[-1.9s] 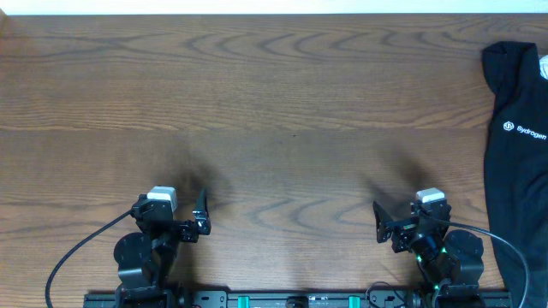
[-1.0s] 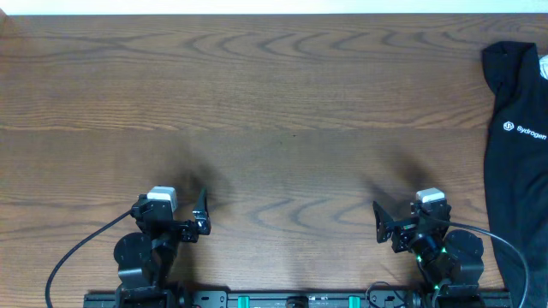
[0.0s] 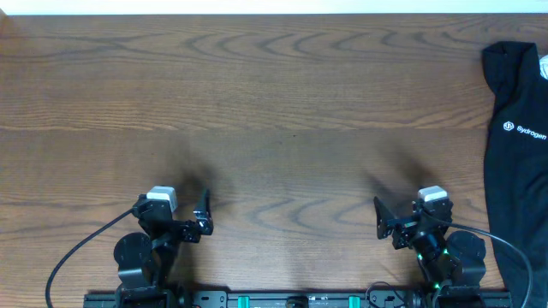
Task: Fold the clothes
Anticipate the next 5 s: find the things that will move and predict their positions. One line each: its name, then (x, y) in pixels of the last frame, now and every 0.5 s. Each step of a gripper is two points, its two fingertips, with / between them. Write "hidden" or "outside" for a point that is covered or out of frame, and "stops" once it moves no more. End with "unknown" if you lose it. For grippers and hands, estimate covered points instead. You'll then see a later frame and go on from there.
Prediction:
black T-shirt with white logo: (521, 163) (521, 163) (521, 163) (521, 163) (521, 163) (521, 163) (521, 163) (521, 163) (507, 154) (416, 150) (378, 155)
white garment: hidden hidden hidden hidden hidden hidden hidden hidden (533, 144) (502, 152) (487, 154)
robot's left gripper: (168, 188)/(209, 191) (187, 191)/(222, 195) (164, 150)/(205, 145) (164, 138)/(205, 132) (164, 138)/(205, 132) (164, 138)/(205, 132) (164, 138)/(205, 132) (164, 138)/(205, 132) (145, 120)/(194, 120) (86, 139)/(150, 133) (59, 148)/(126, 134)
robot's right gripper: (376, 199)/(418, 188) (368, 192)/(406, 173) (384, 158)/(427, 158) (405, 95)/(448, 104) (540, 79)/outside outside outside outside (501, 67)/(501, 67) (325, 90)/(325, 89) (222, 181)/(235, 164)

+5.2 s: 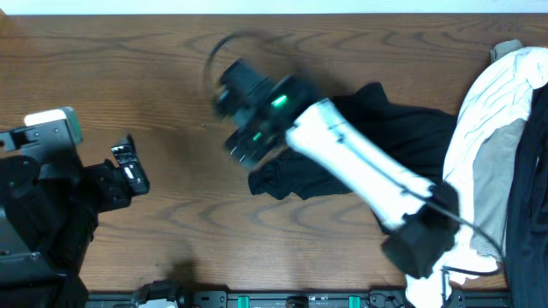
black T-shirt with white logo: (371, 157) (371, 157) (371, 157) (371, 157) (371, 157) (371, 157) (346, 157) (321, 157) (301, 157) stops
white garment: (484, 154) (479, 157) (478, 157) (478, 157) (478, 157) (478, 157) (485, 158) (492, 159) (499, 160) stops
grey-beige garment: (498, 167) (498, 167) (498, 167) (498, 167) (498, 167) (498, 167) (508, 162) (518, 158) (526, 154) stops
dark garment with red trim: (530, 205) (530, 205) (530, 205) (530, 205) (530, 205) (530, 205) (535, 175) (540, 144) (545, 120) stops
robot's left gripper: (67, 147)/(133, 135) (187, 133)/(229, 137) (276, 139)/(303, 154) (296, 158)/(297, 159) (285, 157)/(286, 157) (297, 141)/(320, 153) (300, 156)/(300, 156) (210, 133)/(211, 133) (205, 119)/(214, 120) (197, 114)/(214, 115) (194, 114)/(217, 115)
robot's right gripper: (239, 154)/(264, 131) (389, 90)/(428, 98) (425, 103)/(464, 118) (425, 149)/(455, 160) (452, 182)/(452, 182) (452, 182)/(452, 182) (455, 184)/(455, 184) (498, 193)/(498, 193) (500, 164)/(501, 165) (477, 215)/(477, 215) (544, 179)/(545, 180)

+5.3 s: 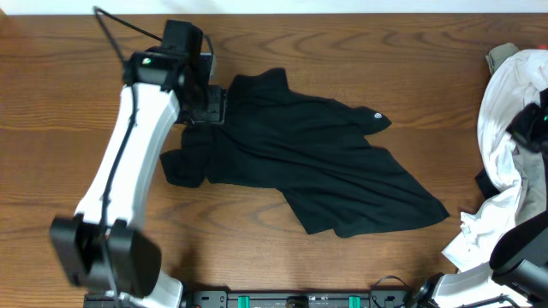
white garment: (502, 157) (502, 157) (498, 149) (483, 139) (456, 141) (465, 150) (479, 160) (492, 163) stops
grey-beige garment: (526, 154) (526, 154) (520, 148) (502, 138) (475, 137) (481, 137) (494, 141) (509, 151) stops
dark garment with red trim: (545, 120) (545, 120) (542, 111) (529, 101) (503, 107) (507, 101) (518, 98) (533, 103) stops
robot's left gripper: (194, 113)/(223, 114) (178, 107)/(214, 109) (178, 110)/(215, 112) (178, 111)/(215, 112) (177, 114)/(216, 115) (176, 123)/(215, 124) (176, 120)/(215, 120) (173, 108)/(221, 109) (173, 130)/(221, 131) (148, 152)/(180, 142) (183, 156)/(191, 154)
robot's right gripper: (517, 137)/(517, 137) outside outside (504, 100)/(504, 100) (515, 88)/(515, 88) (429, 81)/(429, 81) (482, 104)/(482, 104) (489, 92)/(498, 97) (432, 80)/(448, 87) (387, 111)/(404, 115) (376, 124)/(395, 127)

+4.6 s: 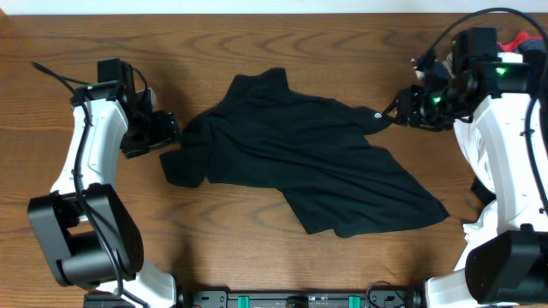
black T-shirt with white logo: (301, 157) (301, 157) (289, 153) (270, 151) (260, 149) (253, 147) (257, 144) (259, 144) (260, 144) (262, 145) (263, 148)
robot's left gripper: (151, 149)/(181, 140) (187, 158)/(188, 158) (141, 116)/(142, 115) (109, 128)/(110, 128) (92, 136)/(112, 125) (111, 125)/(141, 111) (161, 107)/(190, 106) (159, 110)/(188, 109) (159, 110)/(188, 109) (159, 110)/(188, 109) (160, 115)/(189, 113)
robot's right gripper: (384, 115)/(401, 119) (374, 128)/(394, 130) (373, 160)/(389, 162) (374, 187)/(395, 190) (384, 174)/(384, 174) (410, 116)/(411, 116) (361, 157)/(374, 158) (309, 187)/(318, 184) (313, 186)/(328, 181) (317, 193)/(317, 193) (315, 185)/(315, 185)

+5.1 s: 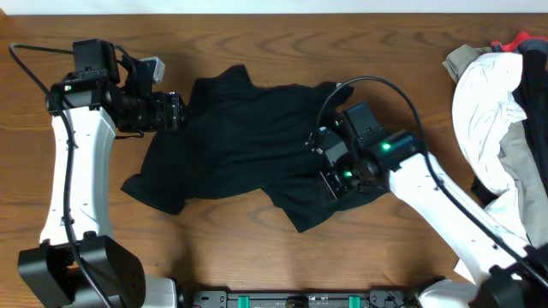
robot's left gripper: (160, 117)/(189, 115) (160, 118)/(189, 116) (161, 120)/(190, 118) (161, 122)/(190, 120) (161, 126)/(190, 124) (163, 137)/(192, 133) (187, 165)/(212, 161) (180, 193)/(206, 186) (183, 202)/(194, 199) (192, 196)/(193, 196) (152, 133)/(153, 133)
robot's right gripper: (319, 183)/(319, 183) (331, 177)/(342, 171) (307, 212)/(321, 199) (299, 220)/(313, 204) (320, 211)/(320, 211) (348, 182)/(348, 182) (355, 175)/(355, 175) (356, 174)/(356, 174) (365, 169)/(365, 169) (365, 168)/(365, 168) (371, 141)/(371, 141)

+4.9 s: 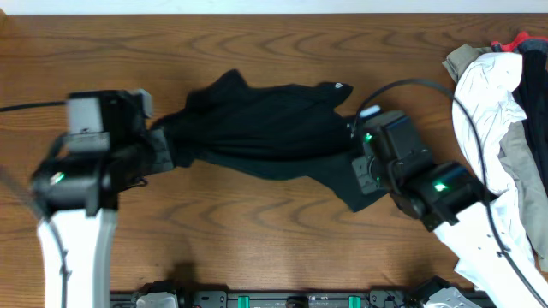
black T-shirt with white logo: (276, 135) (230, 154) (242, 108) (255, 61) (265, 32) (265, 73) (265, 113) (267, 130) (271, 133) (294, 140) (307, 144)
robot's left gripper: (163, 142)/(164, 142) (69, 128)/(71, 127) (59, 131)/(61, 131) outside (135, 14)/(137, 14) (124, 55)/(162, 56) (100, 60)/(148, 62) (84, 72)/(141, 72) (80, 76)/(139, 75) (97, 86)/(150, 84) (172, 136)/(209, 137)
robot's right gripper: (365, 151)/(365, 151) (418, 102)/(418, 102) (431, 99)/(431, 99) outside (417, 25)/(417, 25) (387, 107)/(406, 98) (379, 111)/(403, 102) (345, 173)/(368, 171) (349, 194)/(352, 194) (417, 195)/(421, 196) (401, 180)/(425, 182)

